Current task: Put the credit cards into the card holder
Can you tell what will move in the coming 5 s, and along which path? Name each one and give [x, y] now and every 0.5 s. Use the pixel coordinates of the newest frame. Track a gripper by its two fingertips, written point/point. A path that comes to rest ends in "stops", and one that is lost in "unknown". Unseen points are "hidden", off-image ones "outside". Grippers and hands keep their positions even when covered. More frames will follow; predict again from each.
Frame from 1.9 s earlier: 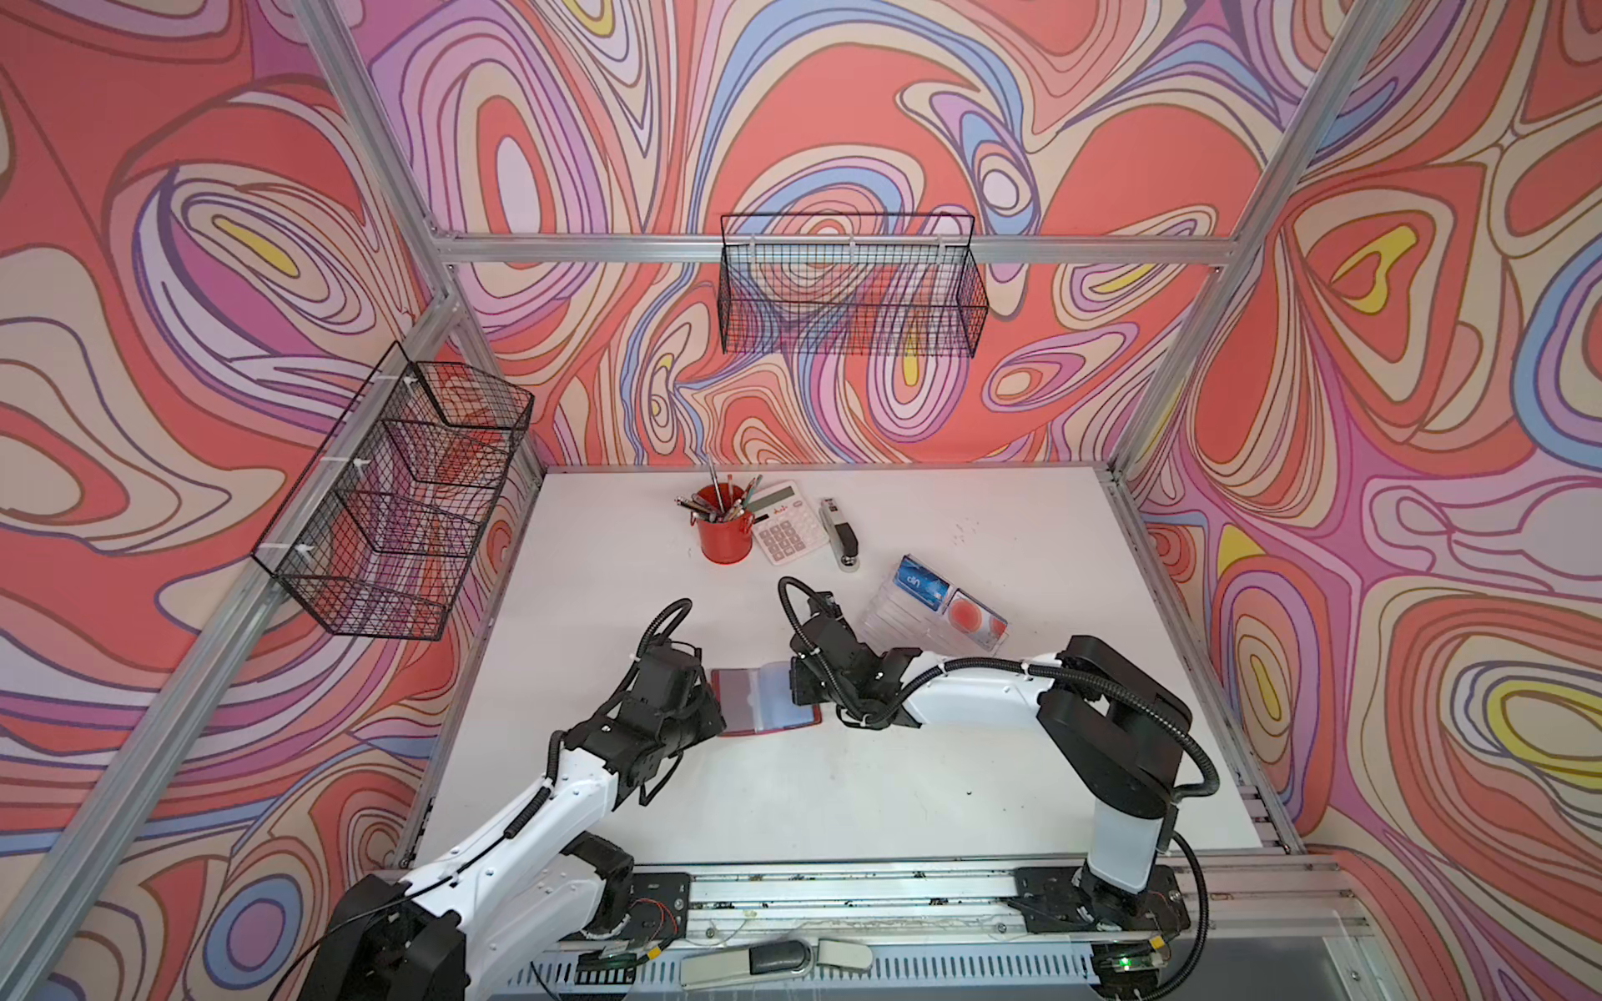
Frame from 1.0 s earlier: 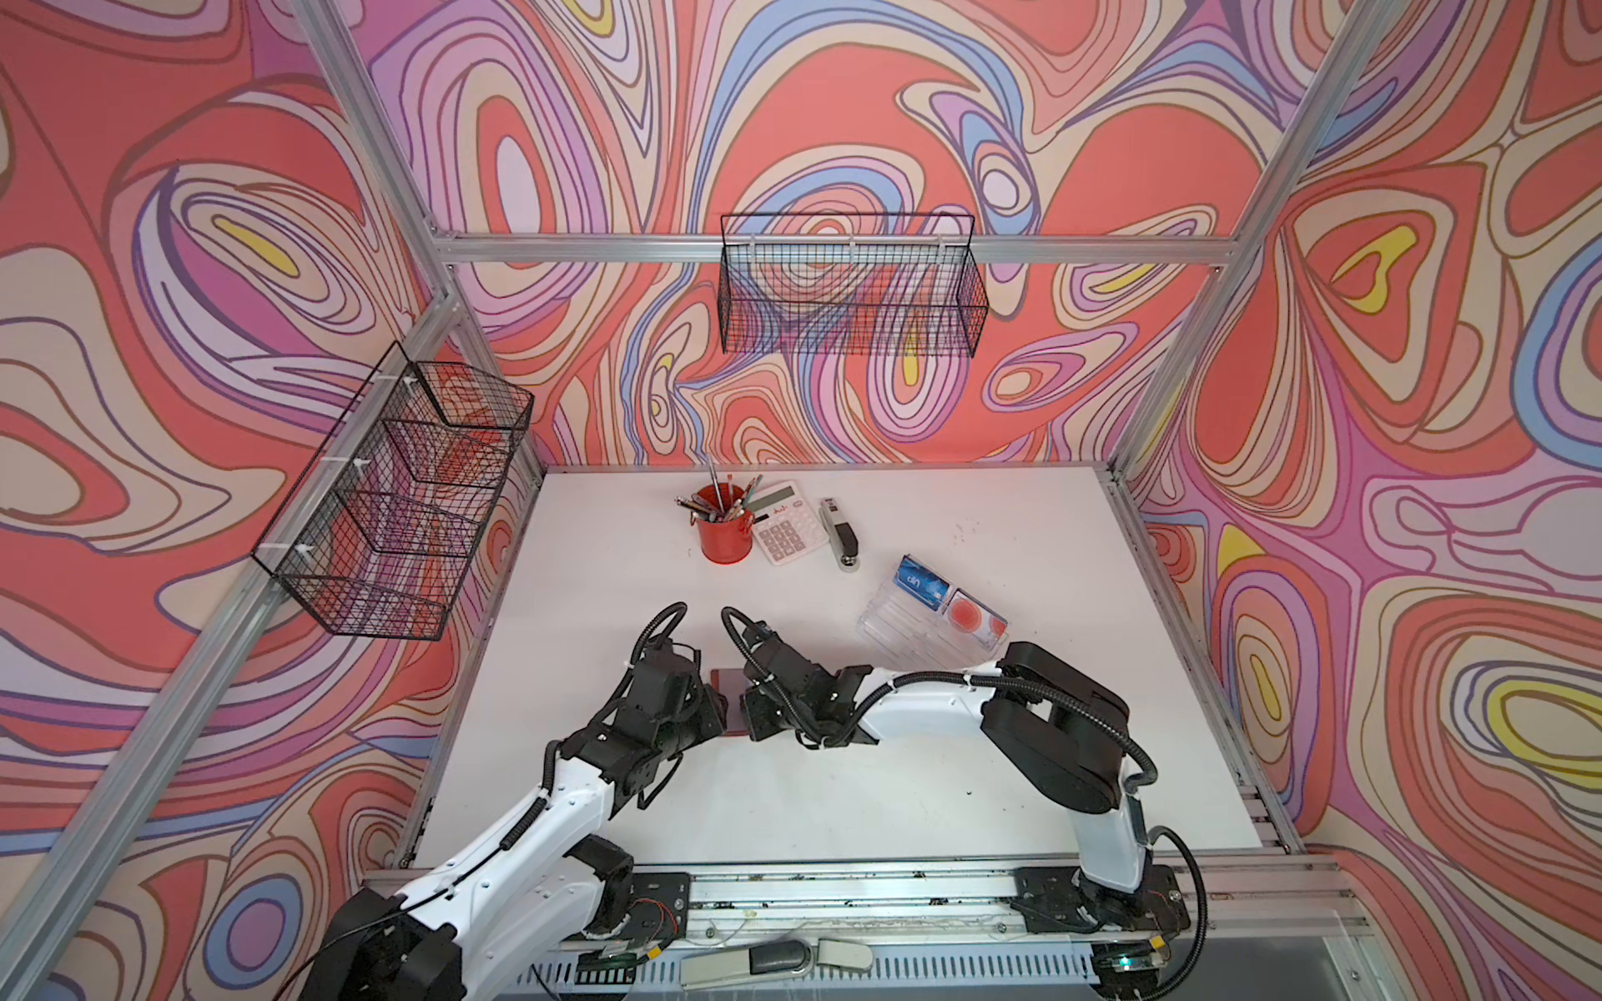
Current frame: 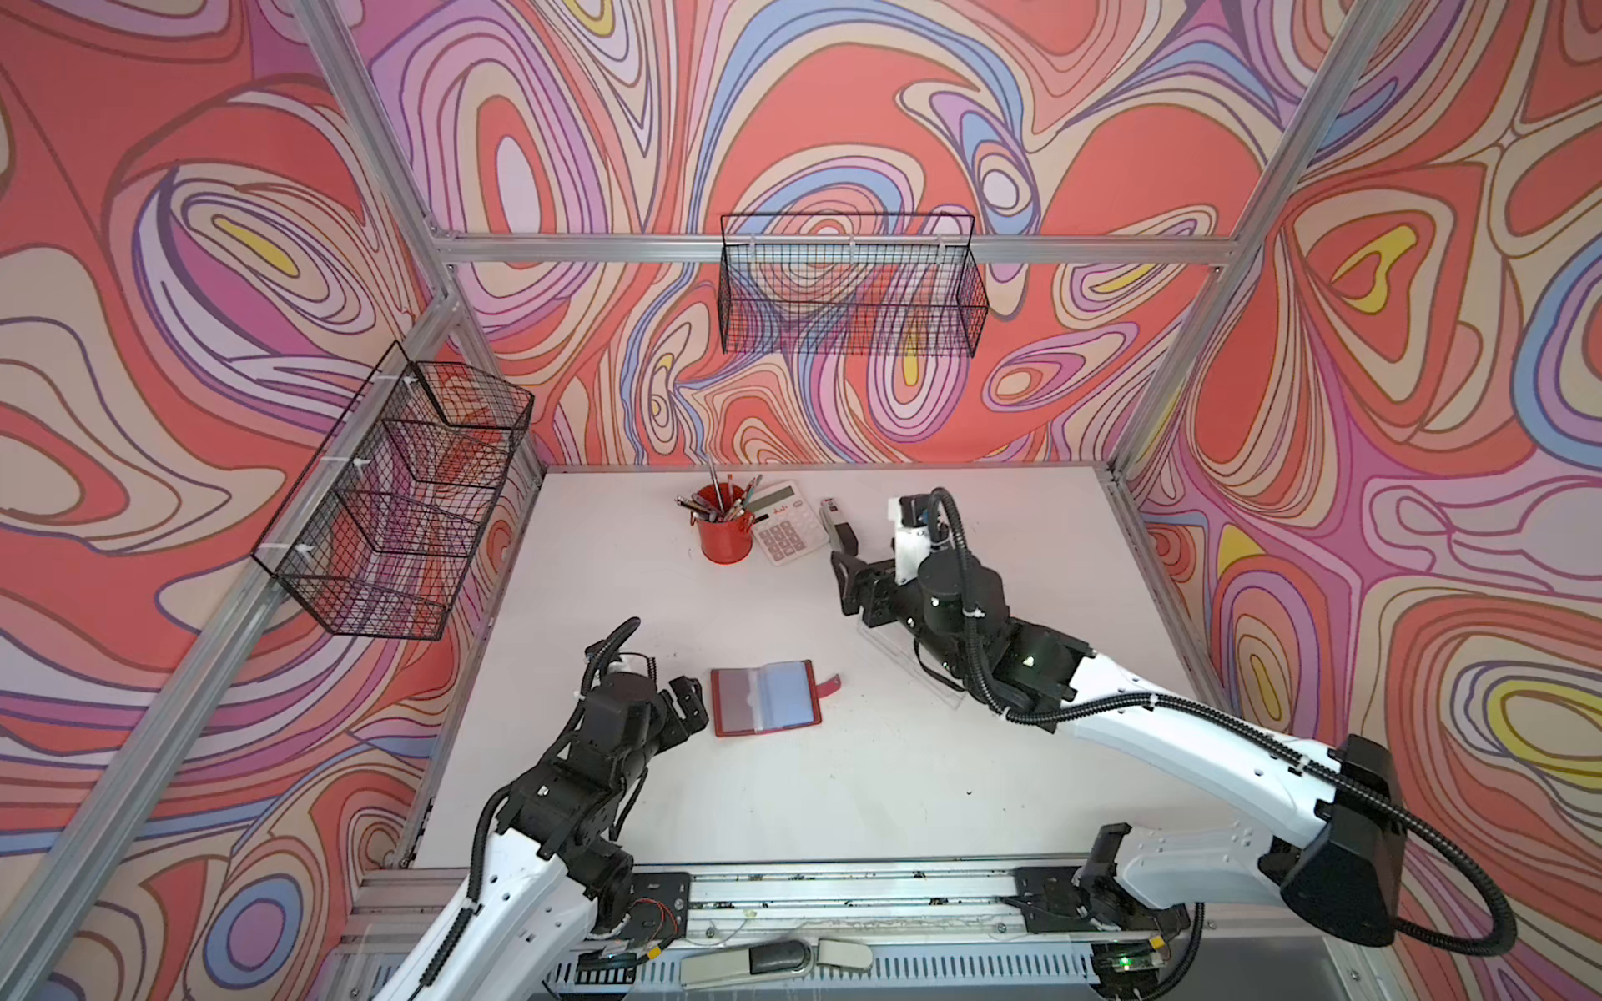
robot's left gripper: [643, 710]/[697, 684] [600, 736]/[662, 703] stops
robot's right gripper: [832, 556]/[889, 544] [892, 504]/[954, 499] [908, 521]/[947, 510] [922, 559]/[953, 550] [922, 554]/[952, 547] [919, 579]/[942, 573] [917, 578]/[932, 574] stops

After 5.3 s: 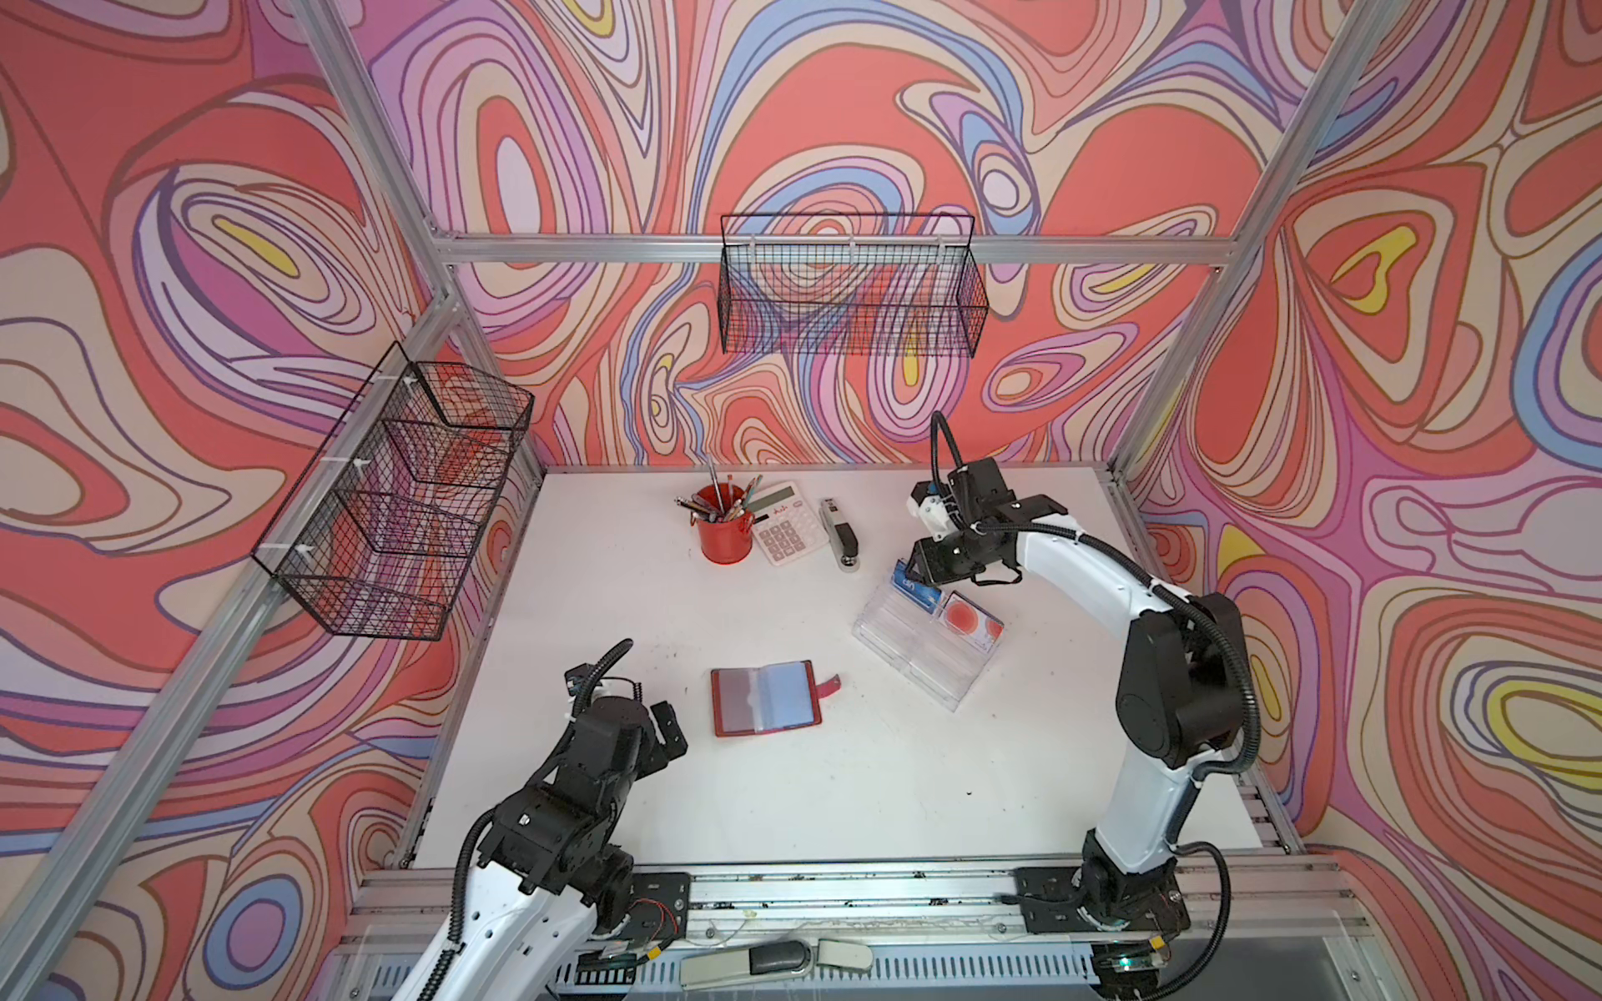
robot's right gripper: [906, 575]/[918, 572] [911, 578]/[918, 576] [919, 572]/[922, 571] [917, 573]/[924, 573] [909, 573]/[916, 573] [907, 571]/[916, 570] [910, 578]/[923, 577] [910, 583]/[924, 581] [918, 580]/[928, 578] [928, 566]/[937, 564] [934, 560]/[943, 558]

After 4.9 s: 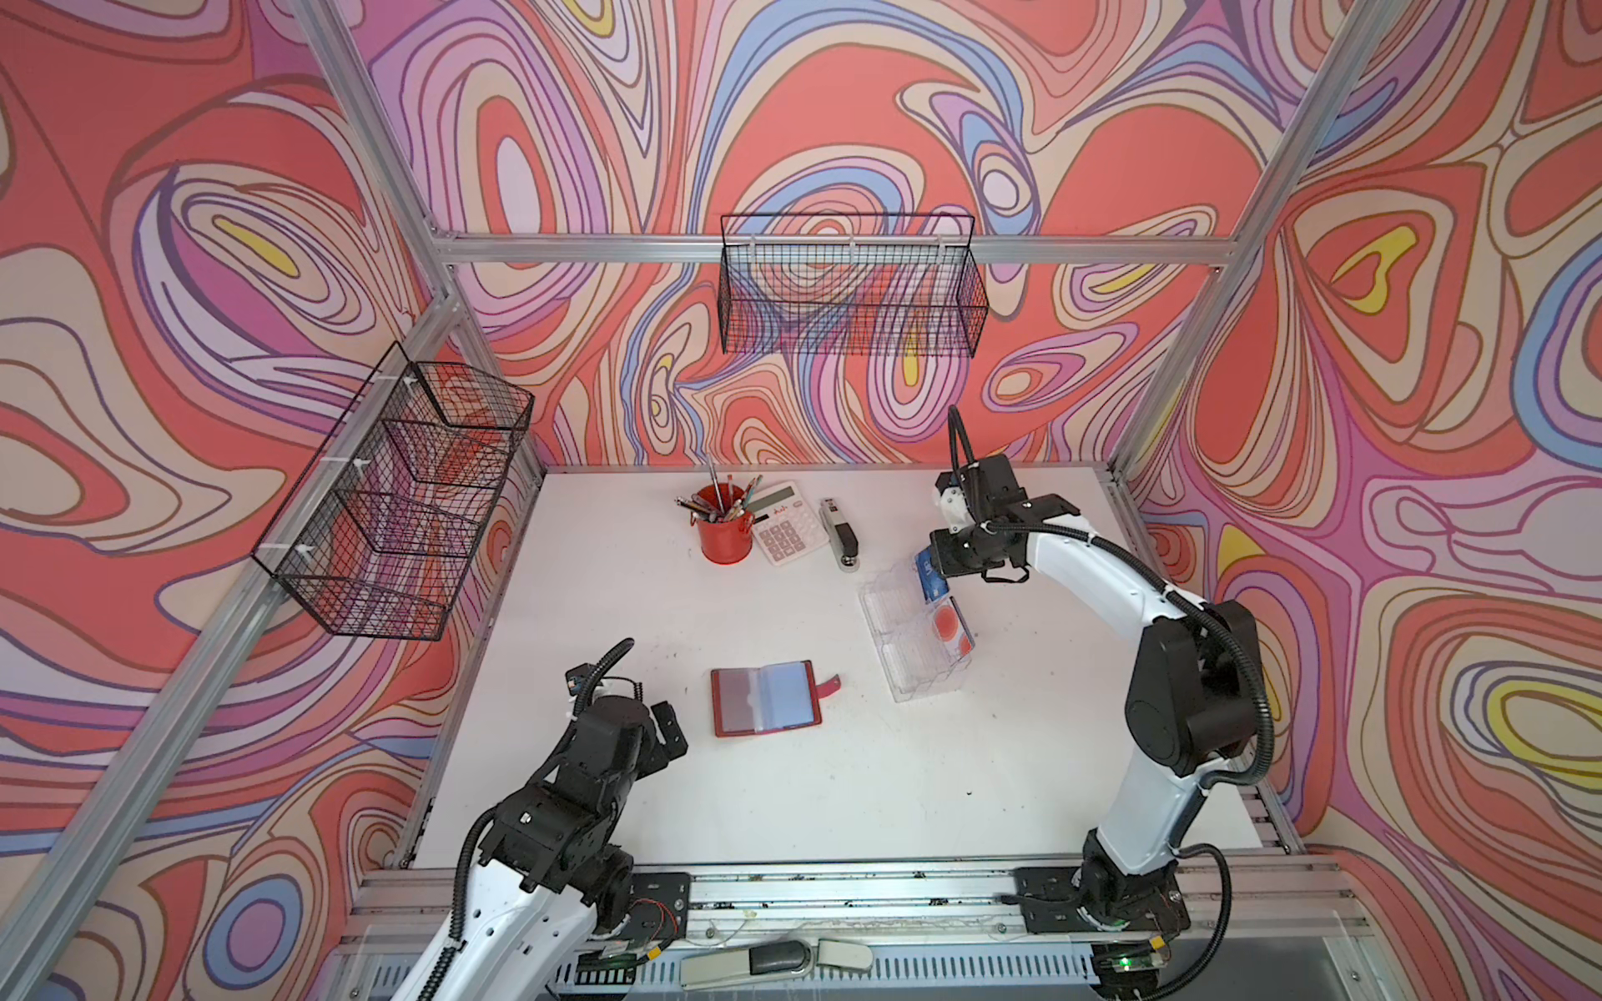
blue credit card: [931, 573] [926, 576] [926, 576] [921, 575] [917, 574] [908, 573] [896, 576] stops
red and white credit card: hidden hidden hidden hidden hidden hidden hidden hidden [904, 568] [916, 559] [935, 543]
robot's right gripper: [933, 562]/[942, 561] [934, 558]/[946, 556] [923, 587]/[934, 586] [922, 585]/[928, 584] [917, 580]/[925, 579] [905, 588]/[916, 587] [893, 586]/[904, 585] [891, 578]/[900, 577] [897, 574]/[901, 574] [913, 566]/[913, 566] [952, 538]/[952, 538]

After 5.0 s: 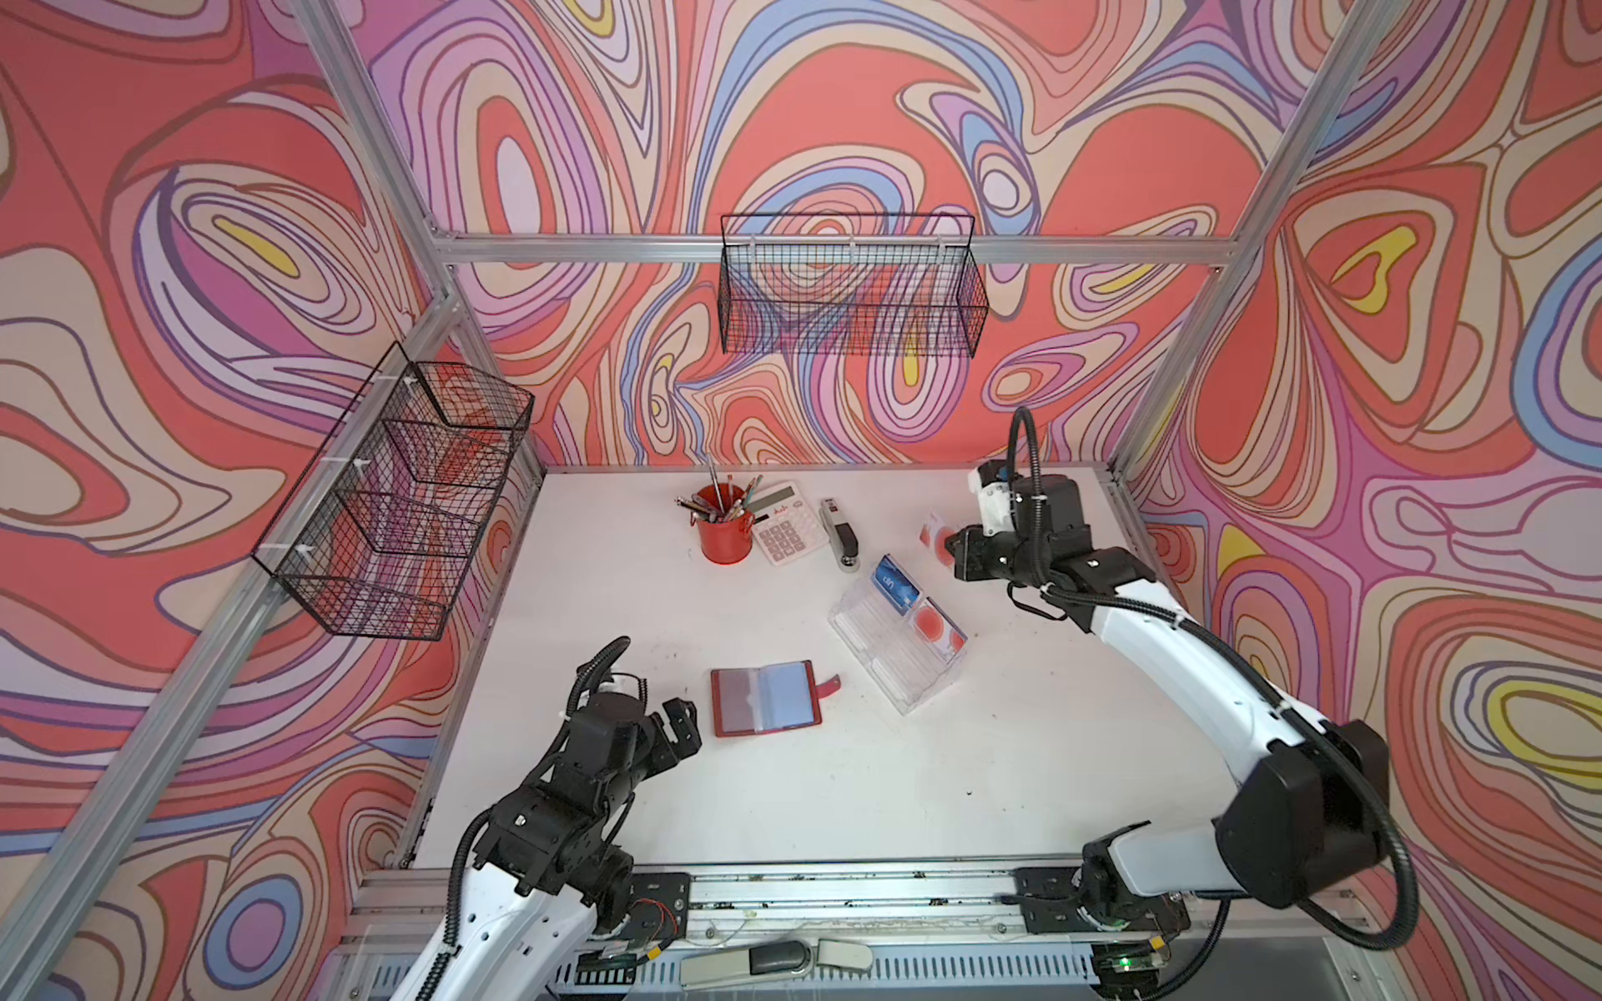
red and white credit card: [941, 541] [847, 594] [789, 694] [791, 684] [784, 688] [780, 688] stops
robot's left gripper: [634, 733]/[693, 707] [638, 730]/[691, 702] [649, 744]/[697, 711] [678, 734]/[717, 709] [686, 731]/[717, 709] [682, 734]/[713, 713] [684, 733]/[714, 714] [683, 732]/[714, 712] [693, 731]/[716, 715] stops
robot's right gripper: [948, 543]/[948, 543] [838, 619]/[838, 619] [792, 704]/[792, 704] [790, 688]/[790, 688] [787, 697]/[787, 697] [783, 694]/[783, 694] stops

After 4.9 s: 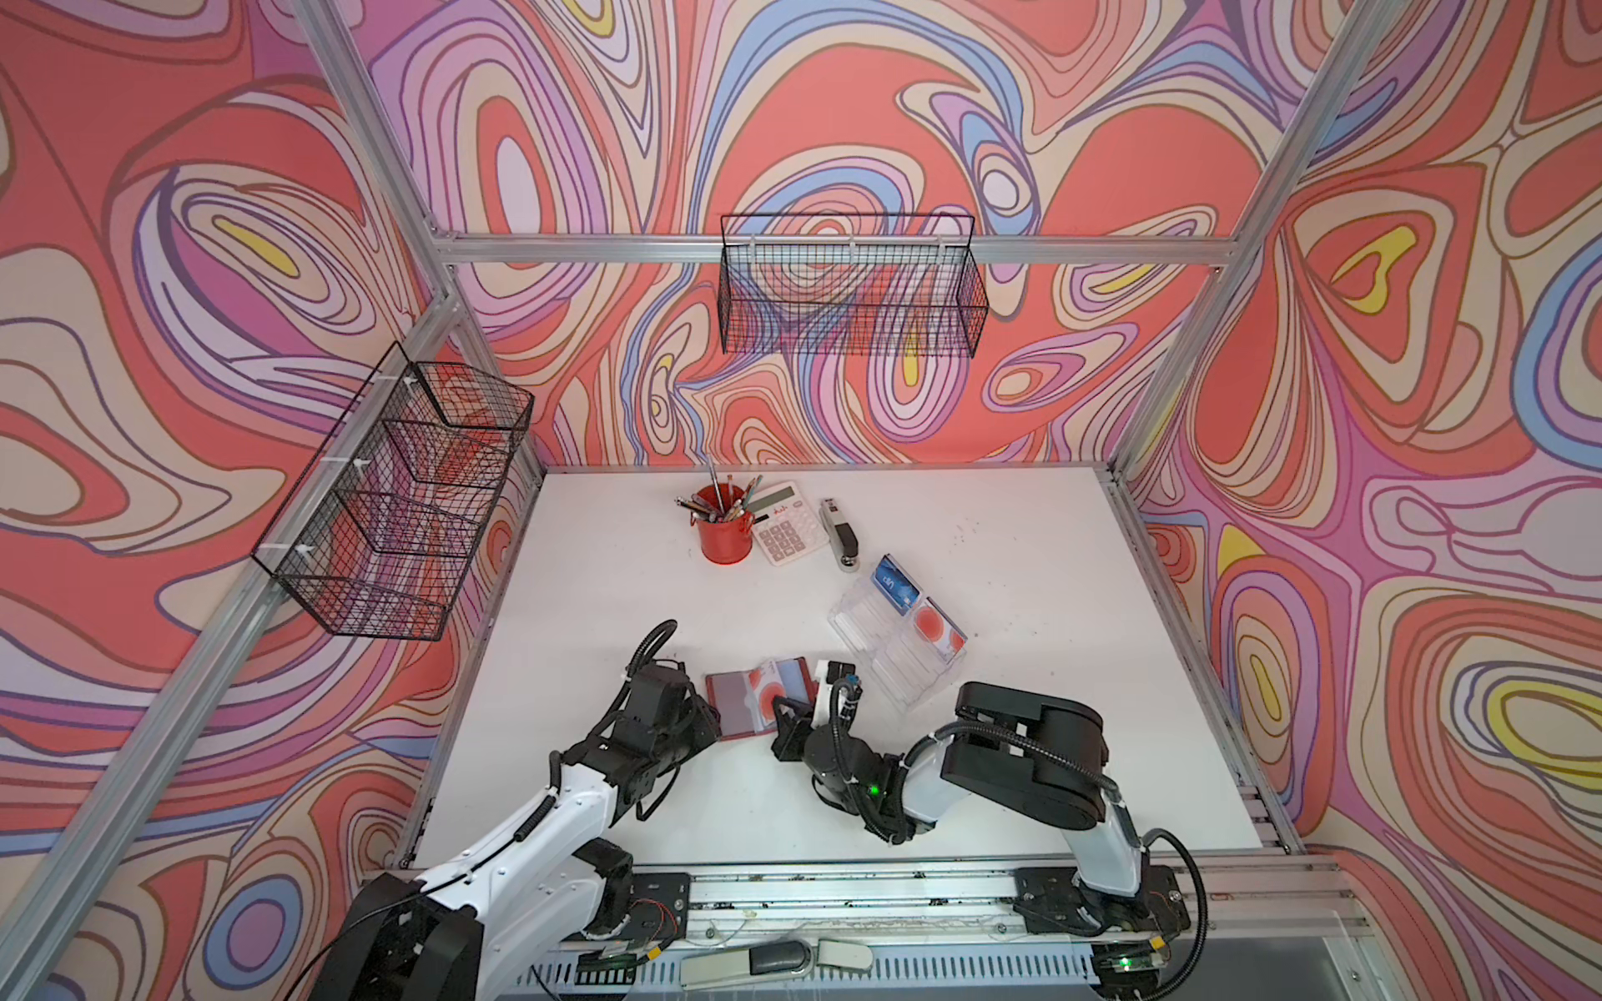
red and white credit card: [771, 691] [762, 692] [754, 693] [749, 695] [745, 696] [736, 698] [748, 701] [773, 698] [773, 706] stops
robot's left gripper: [696, 727]/[718, 712] [701, 725]/[717, 714] [705, 720]/[718, 711] [706, 720]/[718, 712] [705, 721]/[717, 713] [705, 721]/[717, 713] [701, 720]/[717, 710] [704, 720]/[721, 708] [713, 725]/[729, 714] [715, 731]/[731, 718] [731, 723]/[741, 714]
robot's right gripper: [775, 700]/[775, 700] [766, 700]/[766, 700] [761, 700]/[761, 700] [755, 703]/[755, 703] [755, 707]/[755, 707] [741, 709]/[741, 709] [743, 711]/[759, 716] [759, 703]/[792, 707] [775, 685]/[818, 684] [747, 668]/[783, 661] [757, 679]/[785, 674]

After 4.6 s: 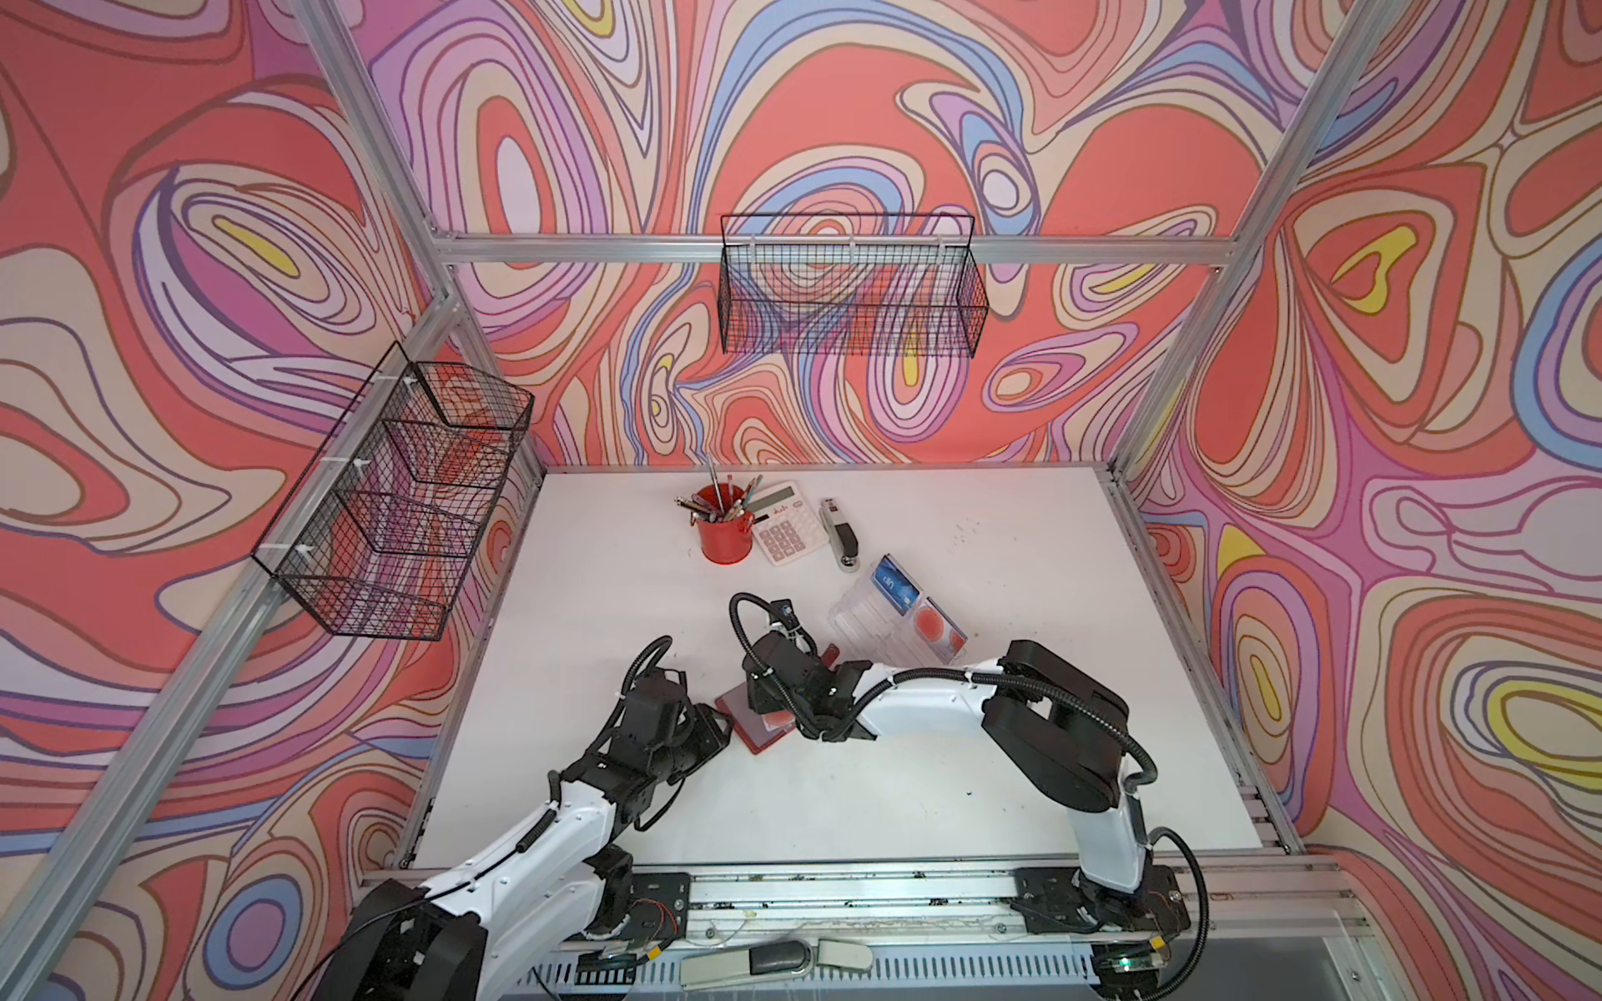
robot's left gripper: [717, 732]/[733, 719] [735, 720]/[743, 713] [727, 709]/[736, 703] [716, 706]/[721, 703] [732, 710]/[732, 710] [723, 711]/[724, 711] [713, 714]/[717, 713] [730, 715]/[731, 714] [732, 710]/[733, 710] [691, 713]/[721, 700] [657, 734]/[707, 709]
robot's right gripper: [748, 672]/[784, 666] [755, 681]/[782, 676] [743, 694]/[767, 690] [756, 699]/[778, 697] [744, 707]/[767, 705] [740, 707]/[761, 704] [743, 707]/[766, 704] [743, 710]/[766, 707] [738, 708]/[757, 706] [749, 657]/[777, 651] [789, 675]/[813, 669]

